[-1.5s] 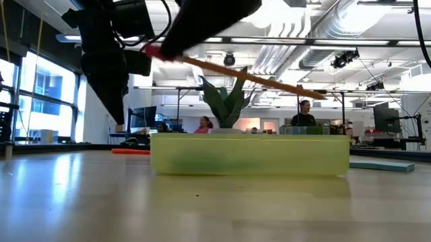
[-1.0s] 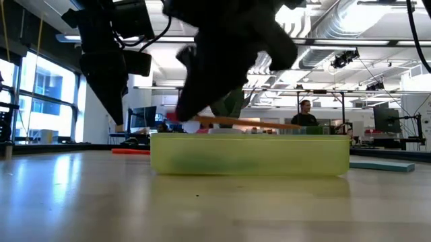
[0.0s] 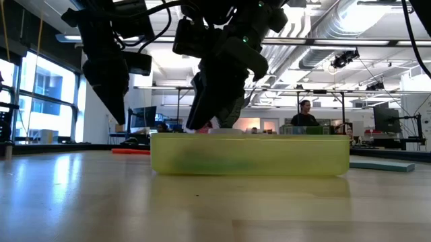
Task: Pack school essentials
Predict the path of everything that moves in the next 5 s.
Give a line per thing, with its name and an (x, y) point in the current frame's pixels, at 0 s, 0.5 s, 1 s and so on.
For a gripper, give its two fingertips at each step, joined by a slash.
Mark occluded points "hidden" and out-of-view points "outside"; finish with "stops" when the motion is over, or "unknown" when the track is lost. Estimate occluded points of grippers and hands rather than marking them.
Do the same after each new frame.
orange pencil with pink eraser cap: (230, 155) (230, 155) (230, 155) (230, 155) (230, 155) (232, 156) (236, 160) stops
robot's left gripper: (122, 123)/(122, 123) (122, 123)/(122, 123) (122, 123)/(122, 123) (122, 123)/(122, 123) (122, 123)/(122, 123) (122, 123)/(122, 123) (115, 122)/(114, 125) (120, 125)/(117, 127) (135, 120)/(134, 123) (139, 129)/(134, 132) (137, 144)/(131, 147)
robot's right gripper: (193, 127)/(190, 127) (234, 134)/(228, 136) (244, 146)/(237, 146) (241, 148)/(240, 148) (233, 144)/(231, 144) (234, 144)/(230, 144) (241, 113)/(237, 112) (257, 96)/(253, 96) (266, 61)/(264, 61) (294, 69)/(291, 71) (301, 80)/(299, 82)

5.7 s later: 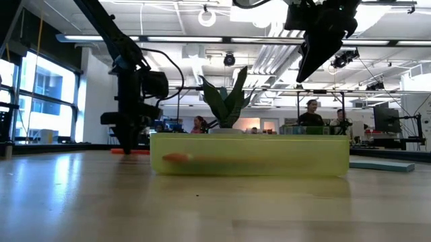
red pen: (141, 152) (139, 152) (136, 151) (159, 125) (186, 91) (206, 69) (216, 86) (215, 102) (220, 144) (222, 161) (222, 161)
robot's left gripper: (128, 154)/(124, 155) (128, 155)/(128, 155) (130, 151)/(130, 152) (153, 127)/(152, 127) (186, 98)/(185, 98) (211, 66)/(210, 65) (217, 92)/(215, 91) (216, 108)/(215, 107) (215, 111)/(214, 109) (215, 100)/(214, 97) (196, 84)/(195, 83)
robot's right gripper: (300, 80)/(298, 82) (297, 78)/(296, 81) (297, 78)/(295, 80) (296, 78)/(295, 81) (295, 79)/(295, 81) (294, 78)/(295, 81) (294, 78)/(295, 81) (294, 77)/(295, 80) (297, 75)/(298, 79) (310, 81)/(311, 84) (345, 84)/(346, 87)

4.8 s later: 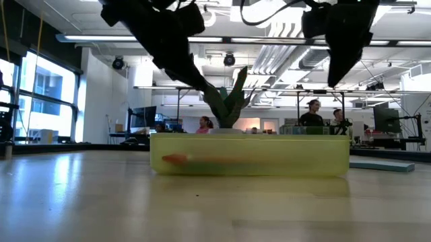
robot's left gripper: (204, 89)/(203, 87) (187, 90)/(185, 87) (167, 86)/(164, 84) (134, 87)/(131, 84) (127, 57)/(124, 52) (123, 42)/(120, 37) (119, 69)/(119, 66) (118, 75)/(117, 72) stops
robot's right gripper: (330, 84)/(331, 87) (353, 79)/(354, 83) (349, 76)/(349, 79) (338, 77)/(340, 80) (337, 78)/(338, 80) (338, 78)/(340, 80) (340, 78)/(342, 81) (346, 78)/(348, 82) (351, 90)/(354, 92) (351, 118)/(355, 116) (363, 114)/(369, 108)

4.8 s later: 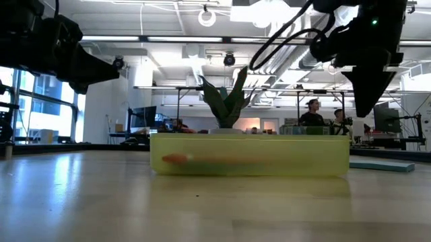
blue sticky note pad: (378, 165) (378, 165) (378, 165) (378, 165) (378, 165) (378, 165) (378, 161) (355, 135) (292, 81) (287, 126) (289, 158)
robot's right gripper: (361, 117)/(365, 114) (366, 109)/(373, 101) (365, 119)/(375, 115) (376, 152)/(387, 149) (373, 165)/(382, 160) (374, 173)/(385, 166) (375, 173)/(388, 168) (356, 151)/(367, 150) (286, 77)/(289, 88) (295, 146)/(283, 141) (294, 142)/(283, 136)

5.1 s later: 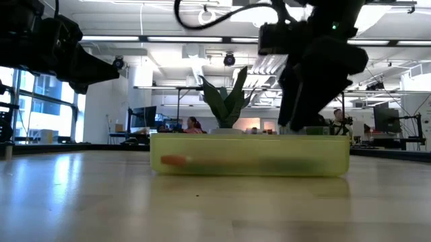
green and blue juice carton: (305, 139) (305, 139) (305, 139) (305, 139) (305, 139) (305, 139) (307, 139) (306, 129) (305, 117) (293, 100) (269, 96)
robot's right gripper: (291, 132)/(281, 126) (299, 92)/(307, 85) (303, 103)/(313, 100) (304, 124)/(312, 120) (307, 134)/(314, 131) (309, 134)/(313, 132) (313, 134)/(315, 133) (317, 132)/(318, 130) (311, 110)/(312, 108) (301, 90)/(302, 87) (275, 78)/(276, 74)

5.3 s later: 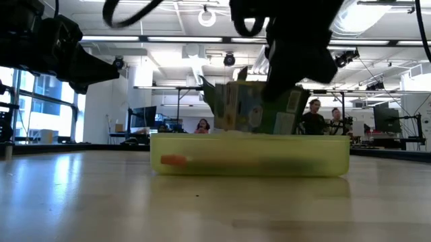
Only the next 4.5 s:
green and blue juice carton: (259, 111) (259, 116) (260, 121) (261, 126) (262, 126) (262, 126) (262, 126) (265, 131) (269, 138) (273, 146)
robot's right gripper: (268, 96)/(269, 91) (266, 109)/(267, 102) (269, 124)/(270, 103) (272, 118)/(273, 96) (268, 108)/(269, 87) (263, 55)/(264, 53) (262, 90)/(264, 91) (268, 119)/(269, 119) (270, 114)/(270, 115) (271, 104)/(271, 105)

